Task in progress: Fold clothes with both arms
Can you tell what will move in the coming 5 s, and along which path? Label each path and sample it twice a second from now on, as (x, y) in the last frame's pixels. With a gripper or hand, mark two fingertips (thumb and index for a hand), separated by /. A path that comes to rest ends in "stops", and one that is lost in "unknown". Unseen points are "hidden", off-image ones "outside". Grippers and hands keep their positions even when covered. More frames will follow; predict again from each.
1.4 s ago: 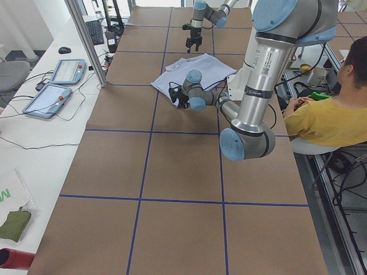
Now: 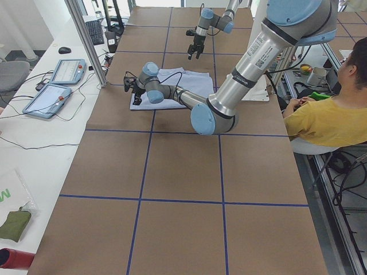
robot's left gripper: (135, 104)/(134, 94) (139, 106)/(138, 93) (139, 106)/(138, 93) (140, 106)/(138, 93) (140, 106)/(138, 93) (140, 106)/(138, 93) (144, 105)/(142, 92) (181, 102)/(176, 89) (205, 107)/(198, 95) (211, 105)/(205, 96) (212, 105)/(208, 98)
robot's right gripper: (190, 61)/(197, 60) (200, 70)/(208, 69) (204, 75)/(212, 74) (202, 76)/(210, 75) (202, 77)/(210, 76) (204, 78)/(206, 77) (206, 76)/(206, 76) stops

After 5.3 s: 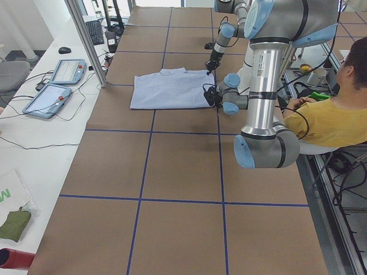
light blue shirt: (171, 90) (171, 90) (171, 90) (174, 89) (173, 88) (169, 89) (165, 89) (160, 89) (157, 89) stops
hand on the left: (299, 102)/(303, 100) (297, 101)/(300, 98) (295, 100)/(297, 97) (294, 101)/(295, 97) (294, 101)/(295, 98) (294, 101)/(295, 98) (295, 101)/(296, 97) (296, 101)/(298, 97) (297, 101)/(300, 98) (298, 102)/(302, 99) outside
robot's left gripper: (213, 106)/(208, 98) (214, 107)/(209, 99) (214, 105)/(211, 102) (214, 100)/(214, 100) (213, 82)/(213, 82) (182, 81)/(182, 81) (164, 88)/(163, 87) (148, 99)/(148, 99) (136, 103)/(136, 103) (129, 109)/(126, 98) (124, 113)/(124, 99)
robot's right gripper: (208, 75)/(208, 75) (208, 75)/(208, 75) (208, 75)/(208, 75) (208, 72)/(209, 72) (208, 60)/(208, 60) (185, 55)/(186, 55) (161, 63)/(162, 63) (148, 72)/(148, 72) (139, 75)/(143, 75) (132, 71)/(142, 69) (135, 61)/(143, 57)

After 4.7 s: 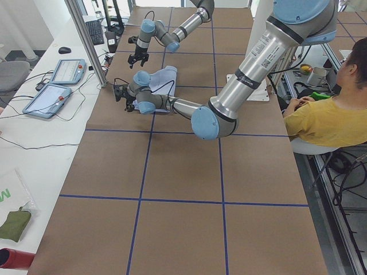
hand on the left: (299, 102)/(303, 100) outside outside outside (294, 101)/(296, 97) stops
robot's left gripper: (126, 110)/(123, 97) (121, 119)/(123, 105) (114, 143)/(124, 129) (112, 177)/(125, 161) (111, 193)/(122, 174) (112, 191)/(125, 172) (114, 189)/(126, 171) (115, 183)/(126, 164) (115, 180)/(126, 162) (115, 179)/(127, 160) (116, 177)/(128, 159)
robot's right gripper: (131, 69)/(141, 67) (138, 51)/(145, 47) (148, 22)/(151, 16) (160, 11)/(162, 6) (162, 10)/(163, 6) (165, 7)/(166, 2) (169, 6)/(170, 2) (172, 8)/(173, 4) stops

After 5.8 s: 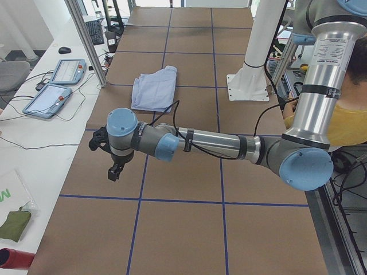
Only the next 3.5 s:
hand on the left: (295, 102)/(298, 99) (296, 94)/(296, 88) (298, 91)/(299, 84) outside outside outside outside outside

